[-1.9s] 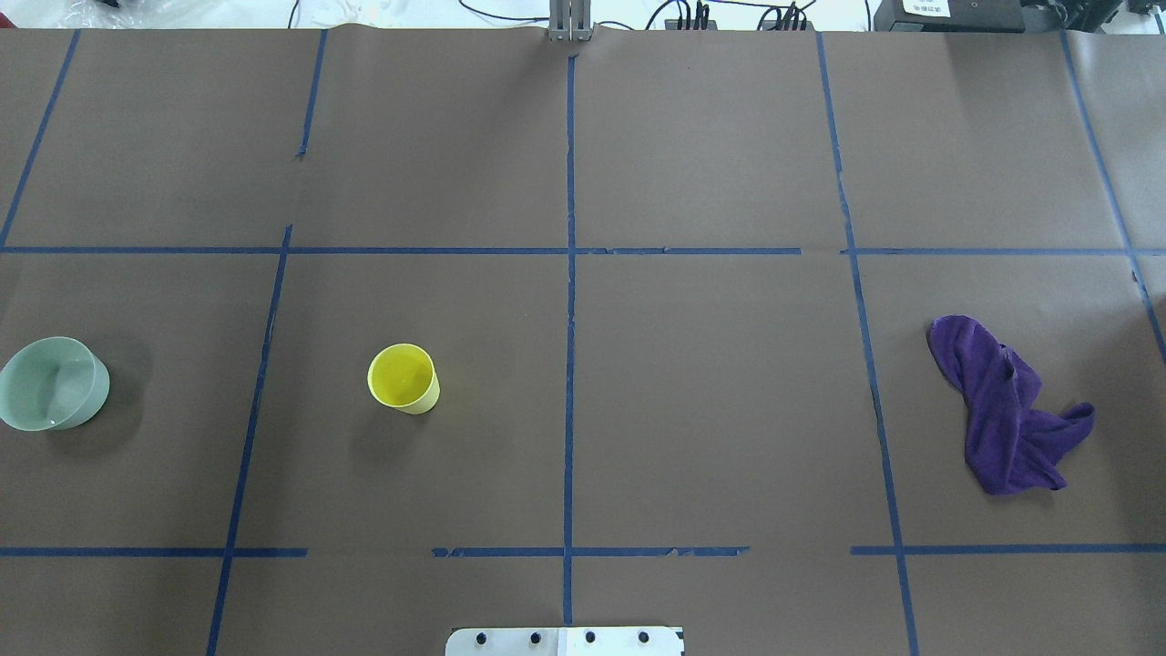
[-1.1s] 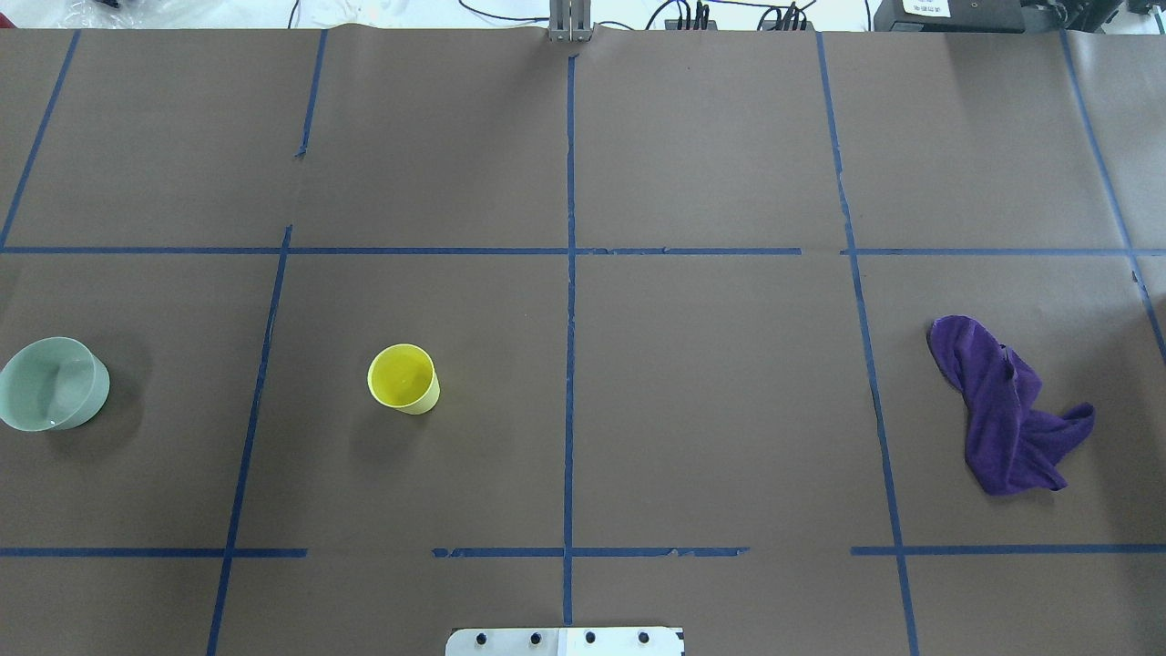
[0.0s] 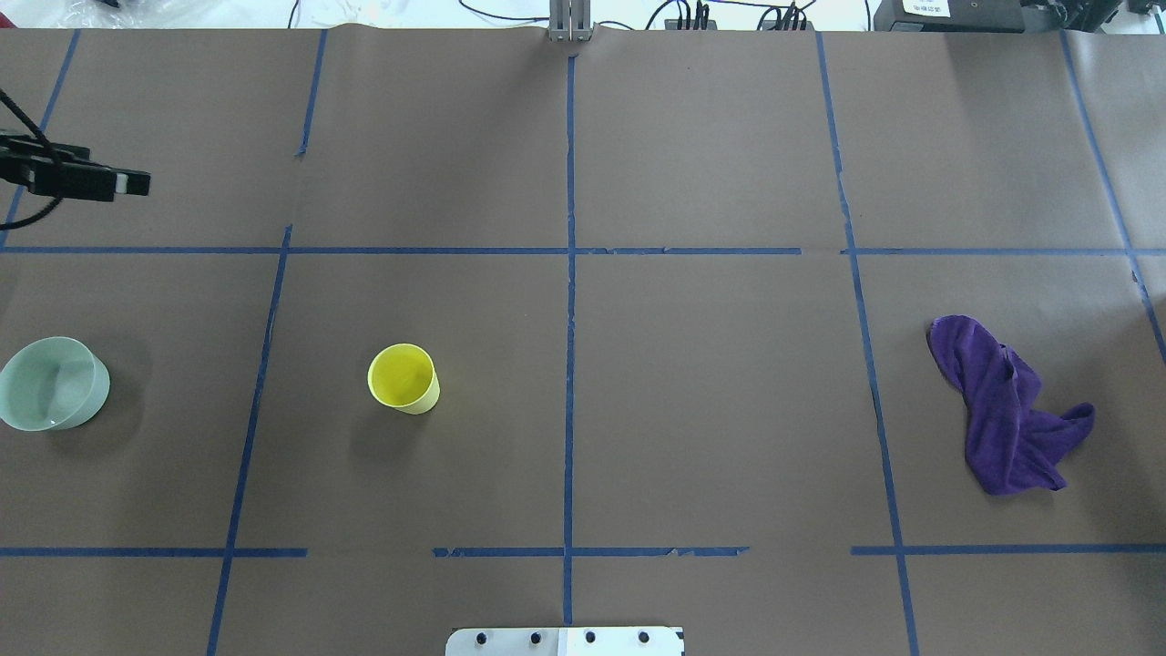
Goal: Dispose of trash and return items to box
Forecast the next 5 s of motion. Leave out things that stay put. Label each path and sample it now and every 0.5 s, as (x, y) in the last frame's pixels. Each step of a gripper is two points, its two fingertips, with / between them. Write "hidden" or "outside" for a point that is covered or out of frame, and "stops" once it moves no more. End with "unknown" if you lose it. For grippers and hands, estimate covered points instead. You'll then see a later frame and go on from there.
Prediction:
yellow cup: (403, 379) (403, 379) (392, 365) (381, 348) (370, 332) (197, 259) (13, 257) hidden hidden hidden hidden
left gripper: (149, 179)/(146, 190) (303, 276)/(302, 287) (328, 298)/(326, 308) (339, 312)/(335, 321) (350, 326)/(343, 334) (174, 248)/(165, 254) outside outside outside outside outside

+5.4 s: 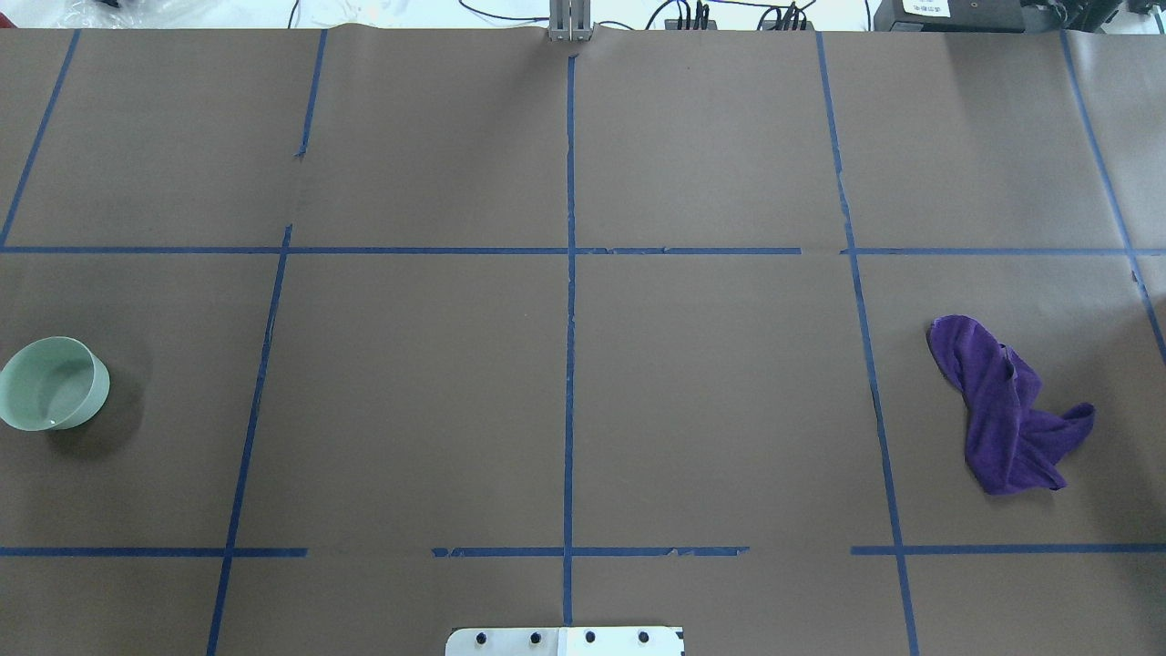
purple cloth: (1006, 406) (1006, 406) (1006, 406) (1006, 406) (1006, 406) (1006, 406) (1034, 390) (1140, 308) hidden hidden hidden
right gripper: outside outside (1119, 312)/(1122, 324) (1030, 360)/(1035, 373) (992, 394)/(1000, 408) (995, 409)/(1002, 423) (1049, 393)/(1054, 404) outside outside outside outside

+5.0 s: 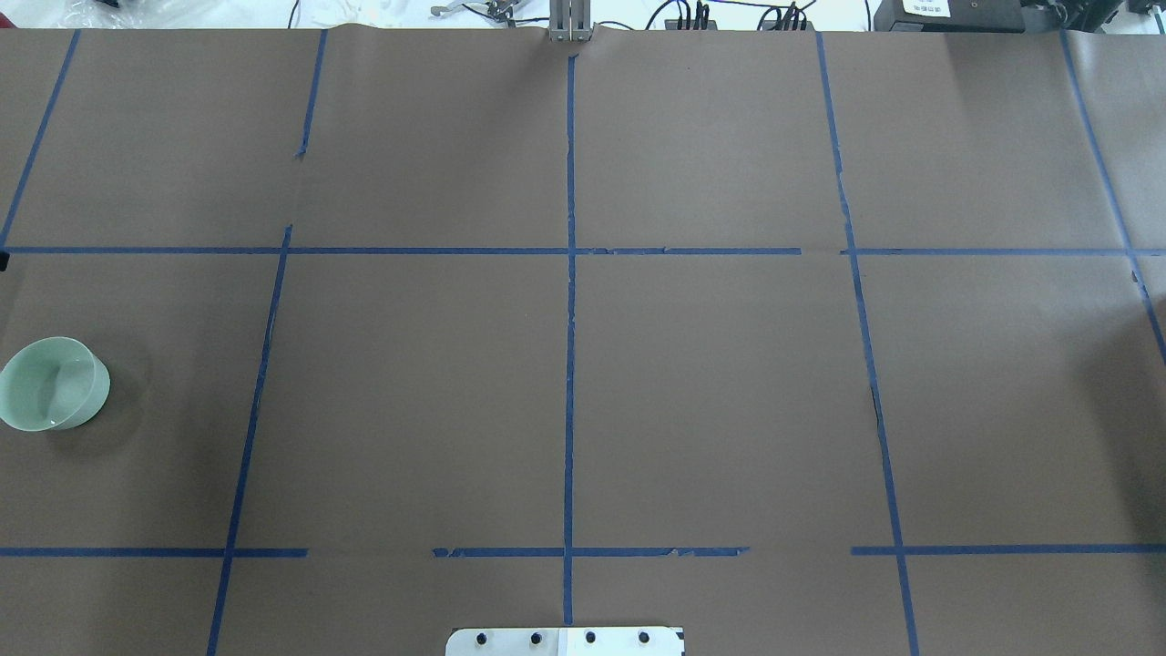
pale green bowl: (53, 384) (53, 384) (53, 384) (55, 394) (47, 399) (0, 370) hidden hidden hidden hidden hidden
left gripper: (7, 257)/(4, 268) (17, 333)/(11, 344) (39, 363)/(20, 375) (38, 376)/(23, 385) (33, 384)/(24, 390) outside outside outside outside outside outside

